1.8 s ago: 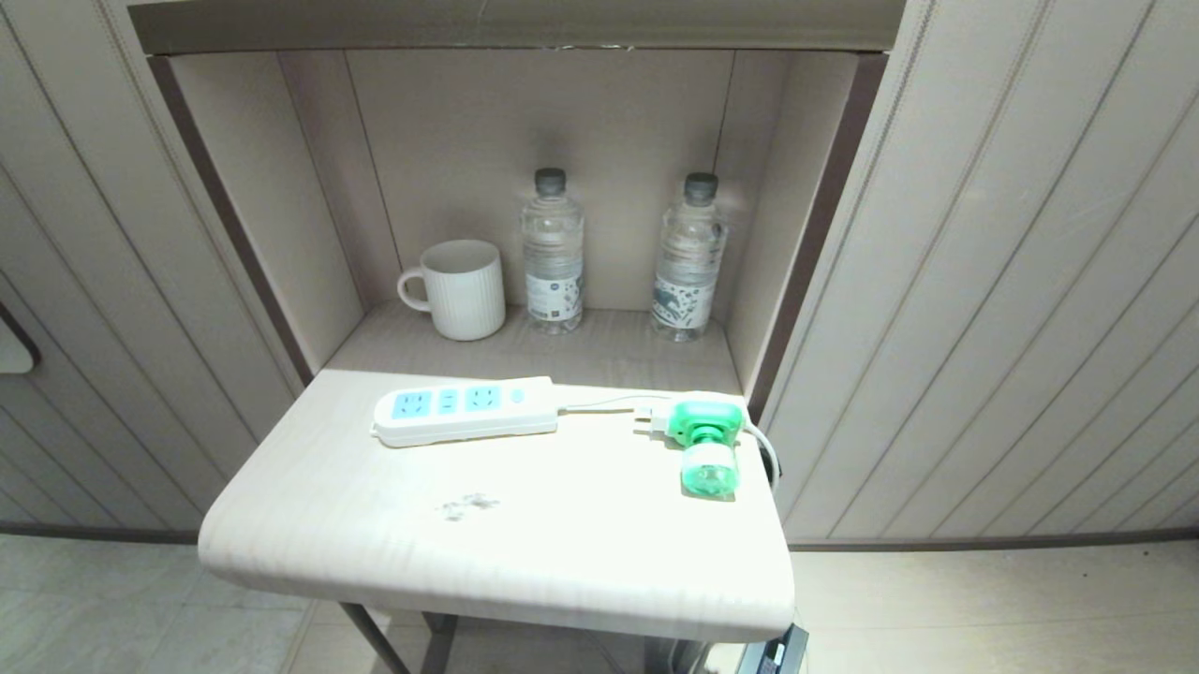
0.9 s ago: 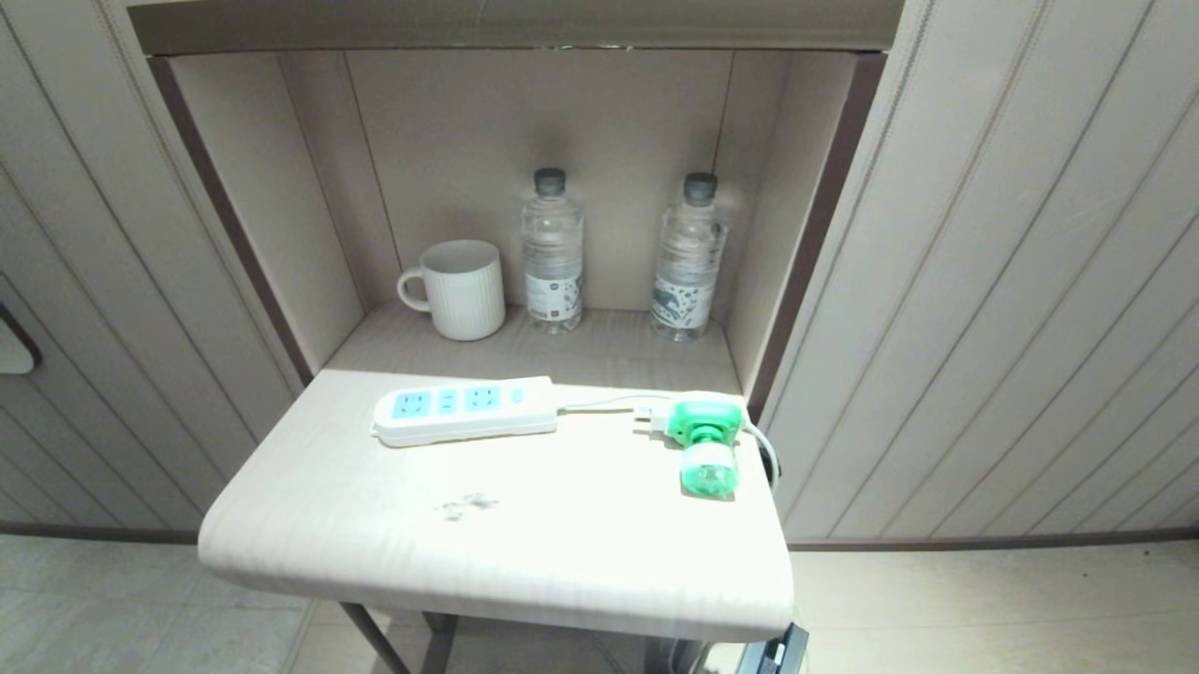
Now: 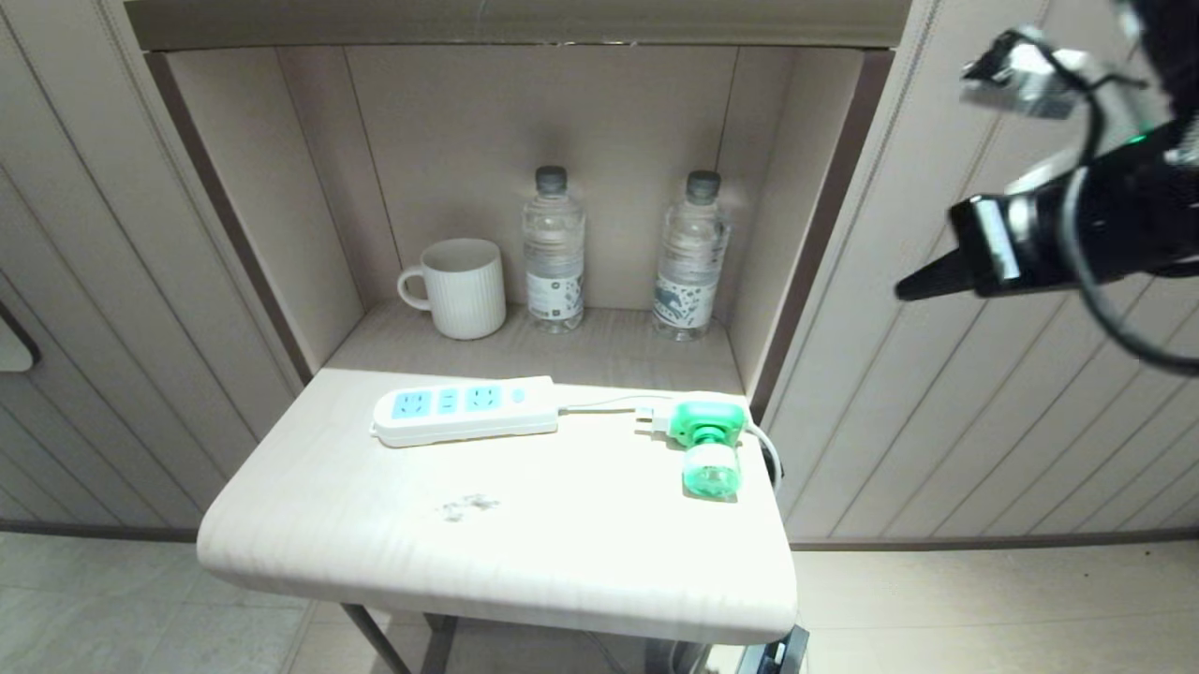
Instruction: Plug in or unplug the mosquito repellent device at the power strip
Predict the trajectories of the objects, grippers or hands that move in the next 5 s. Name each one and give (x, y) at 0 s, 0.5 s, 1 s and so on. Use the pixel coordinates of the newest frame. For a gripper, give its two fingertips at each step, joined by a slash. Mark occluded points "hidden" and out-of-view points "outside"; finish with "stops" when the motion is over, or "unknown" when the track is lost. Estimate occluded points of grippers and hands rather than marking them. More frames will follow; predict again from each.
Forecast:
robot's right gripper: (899, 290)/(902, 290) (779, 368)/(783, 367) (762, 369)/(825, 364) (783, 422)/(875, 407) (742, 442)/(852, 436) (687, 470)/(798, 458) (666, 480)/(775, 466) (643, 468)/(751, 461) (635, 458)/(744, 459) (635, 463)/(740, 462) (665, 464)/(715, 463)

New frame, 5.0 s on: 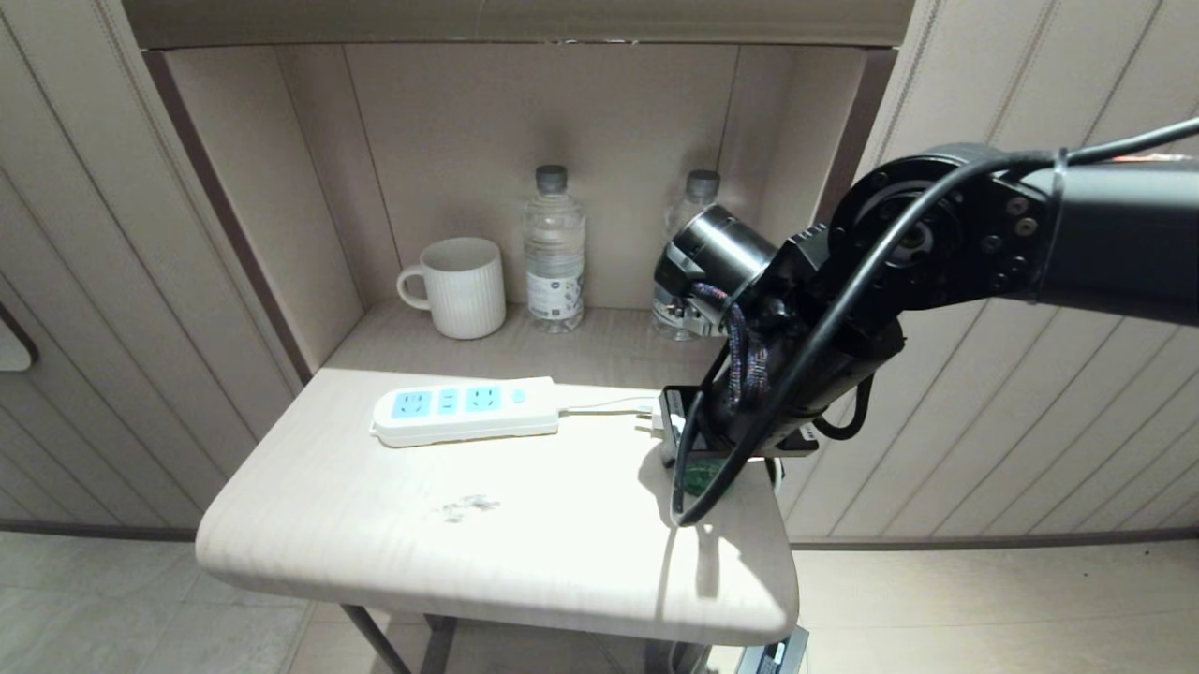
green and white mosquito repellent device: (699, 444) (706, 439) (704, 423) (709, 402) (719, 388) (710, 382) (705, 382) (704, 388) (702, 388) (704, 386) (709, 377)
robot's right gripper: (665, 464)/(715, 463) (672, 460)/(724, 456) (666, 473)/(722, 462) (664, 431)/(719, 419) (678, 410)/(732, 392) (672, 389)/(727, 375) (662, 392)/(717, 376) (659, 406)/(714, 390) (658, 405)/(714, 387) (658, 403)/(716, 385) (664, 391)/(723, 376)

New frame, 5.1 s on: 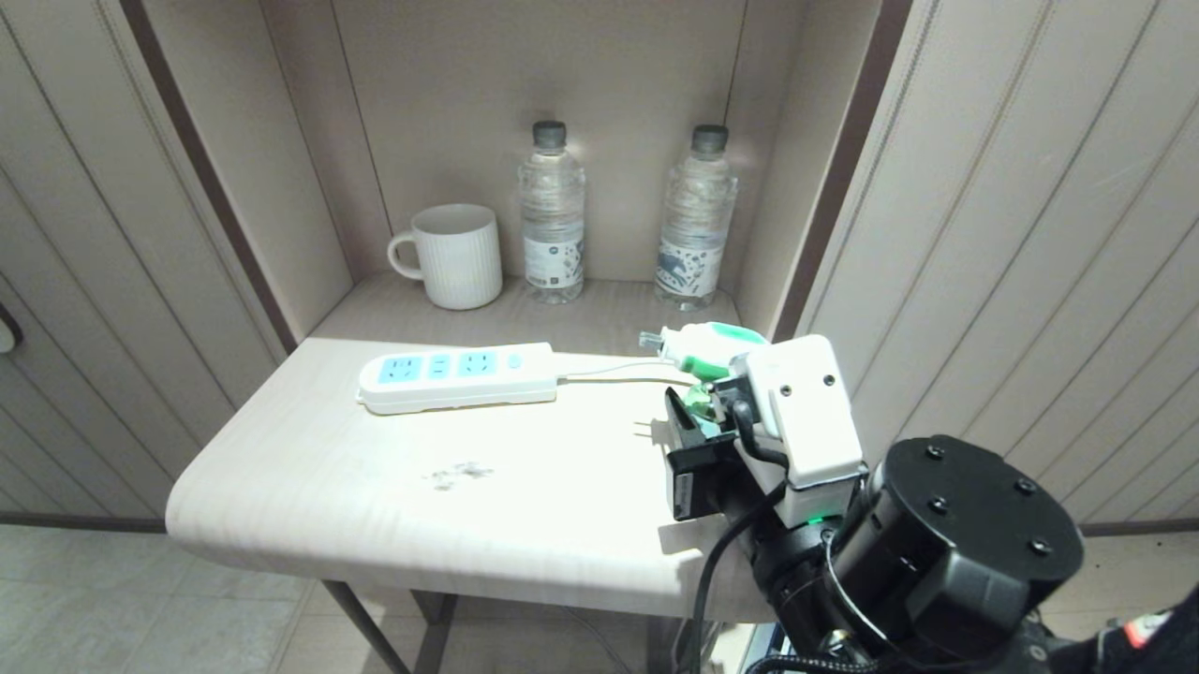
green and white mosquito repellent device: (710, 376) (689, 390) (679, 391) (680, 395) stops
robot's right gripper: (664, 391)/(723, 377) (644, 407)/(699, 393) (632, 407)/(687, 393) (640, 417)/(695, 403) (639, 424)/(693, 409) (622, 428)/(710, 404) (616, 428)/(723, 399) (617, 414)/(738, 380) (622, 425)/(750, 388) (625, 478)/(756, 428) (671, 488)/(805, 434)

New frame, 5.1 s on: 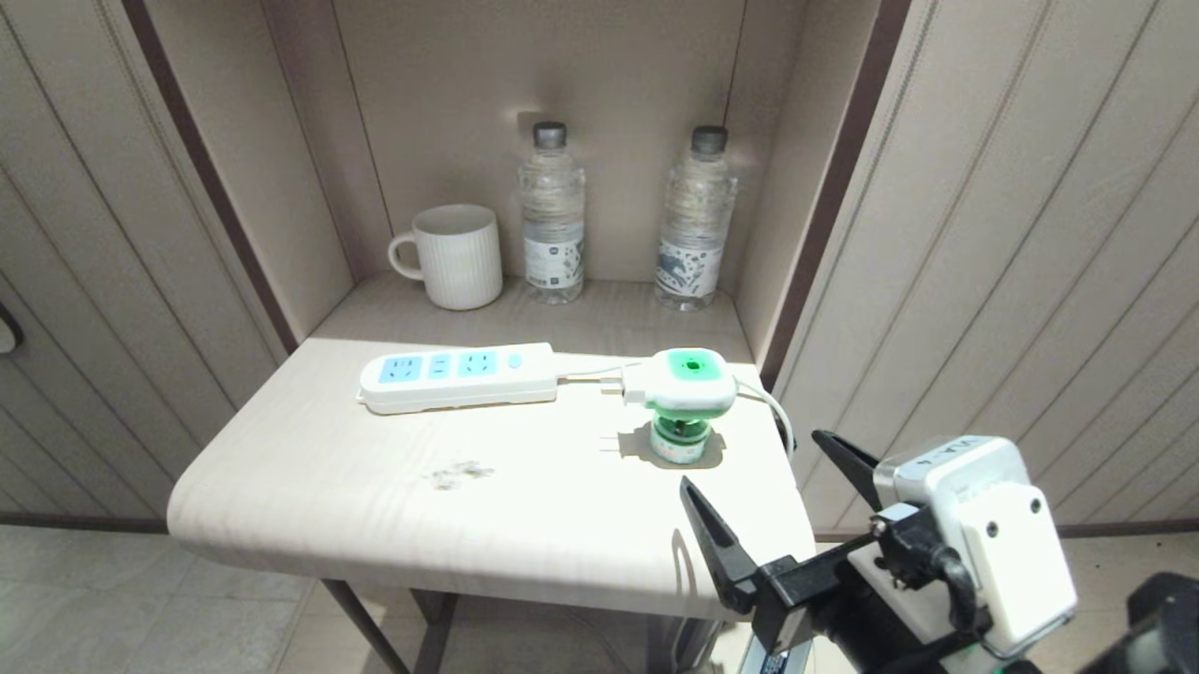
robot's right gripper: (677, 489)/(812, 435) (797, 468)/(902, 422) (1035, 349)/(1040, 348) outside outside (1091, 438)/(1096, 438) (1016, 408)/(1020, 406) (864, 367)/(892, 357) (774, 430)/(841, 388) (698, 424)/(779, 367) (647, 430)/(735, 367)

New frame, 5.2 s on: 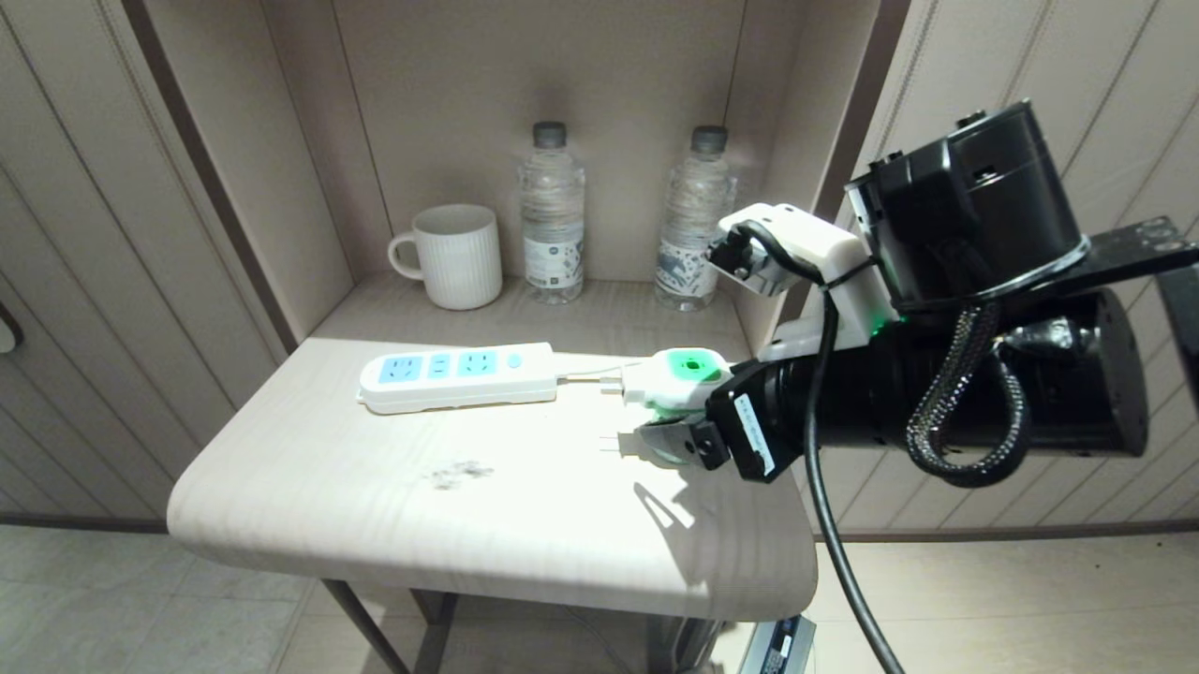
robot's right gripper: (638, 432)/(727, 369) (622, 422)/(714, 362) (620, 411)/(714, 354) (624, 410)/(719, 350) (628, 423)/(724, 357) (633, 428)/(728, 360) (637, 376)/(745, 322) (621, 384)/(729, 329) (608, 380)/(716, 327) (599, 353)/(708, 308) (603, 352)/(712, 305)

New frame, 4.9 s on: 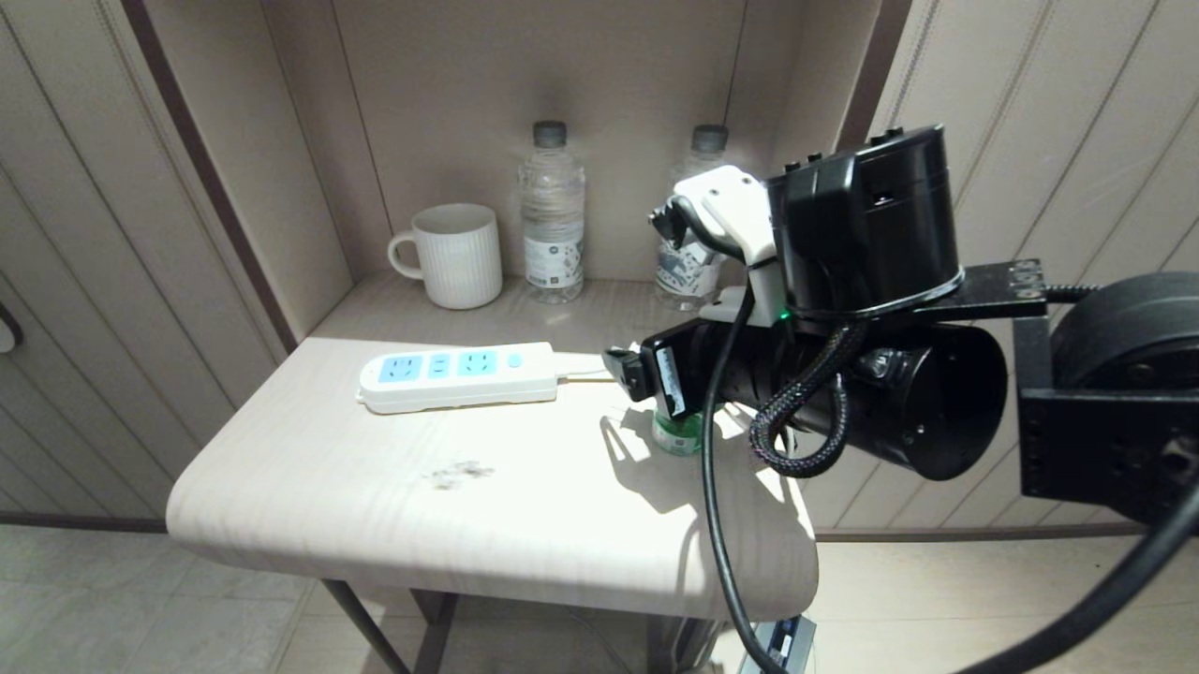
robot's right gripper: (600, 353)/(710, 307) (611, 356)/(721, 304) (608, 354)/(719, 301) (603, 366)/(715, 310) (603, 361)/(713, 302) (605, 361)/(713, 299) (602, 356)/(709, 296) (592, 337)/(700, 280) (615, 359)/(720, 292) (615, 350)/(721, 282) (619, 364)/(723, 294)

